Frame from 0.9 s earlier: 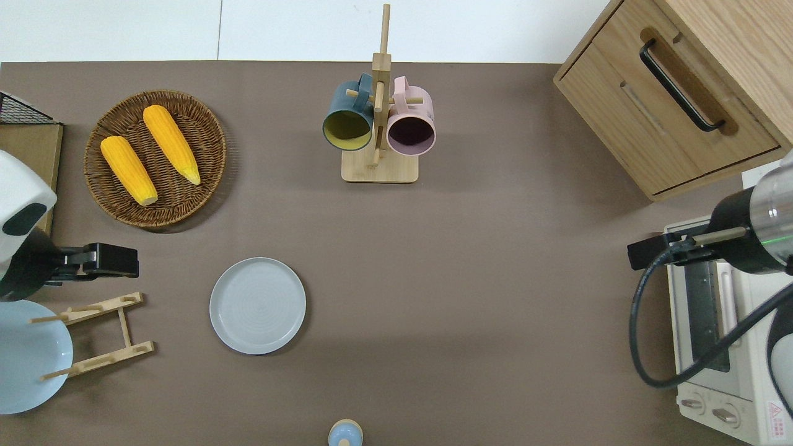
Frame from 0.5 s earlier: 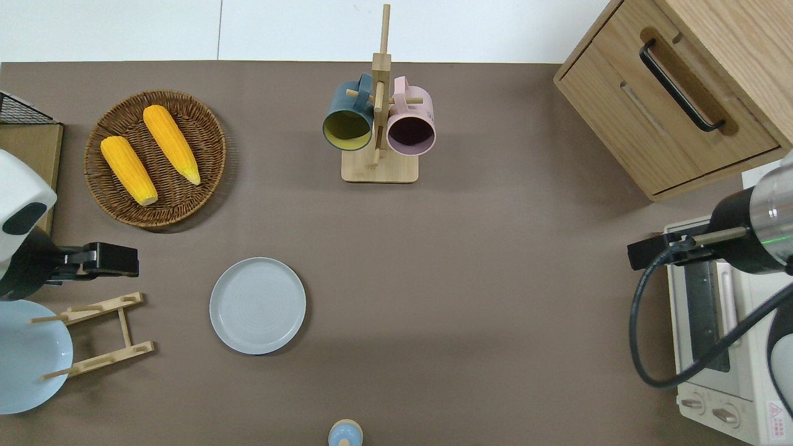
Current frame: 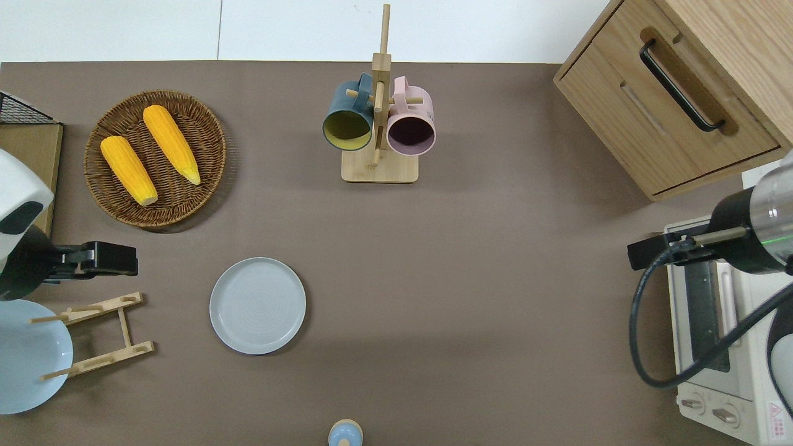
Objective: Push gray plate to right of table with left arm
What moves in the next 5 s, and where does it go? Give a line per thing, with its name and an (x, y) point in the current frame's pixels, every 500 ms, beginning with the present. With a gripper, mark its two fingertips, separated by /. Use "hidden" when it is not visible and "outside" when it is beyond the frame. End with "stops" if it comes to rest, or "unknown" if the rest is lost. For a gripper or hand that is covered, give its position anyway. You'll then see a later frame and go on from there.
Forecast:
gray plate: (258, 306) (258, 306) (258, 306) (258, 306) (258, 306) (258, 306) (258, 306) (258, 306) (261, 305) (263, 305) (275, 299)
robot's left gripper: (134, 268)/(62, 277) (137, 270)/(65, 278) (138, 281)/(69, 290) (168, 281)/(107, 289) (194, 288)/(140, 295) (225, 301)/(177, 308) (238, 308)/(192, 315) (241, 310)/(199, 316) (224, 311)/(217, 312) stops

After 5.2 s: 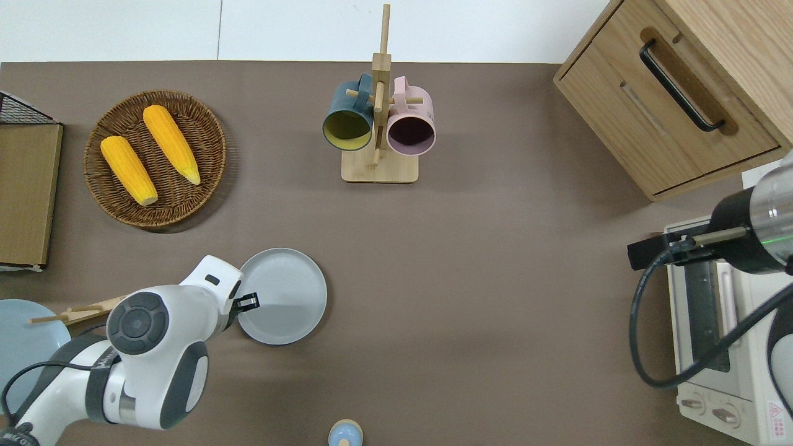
gray plate: (280, 296) (336, 283) (379, 276) (414, 274) (435, 276) (448, 280) (456, 286) stops
robot's left gripper: (241, 307)/(239, 308) (298, 301)/(296, 302) (345, 298)/(344, 299) (386, 298)/(385, 299) (400, 297)/(398, 298) (416, 307)/(414, 308) (423, 311)/(421, 313) (431, 302)/(408, 320) (419, 304)/(378, 326) (339, 300)/(284, 317) (242, 302)/(177, 317)

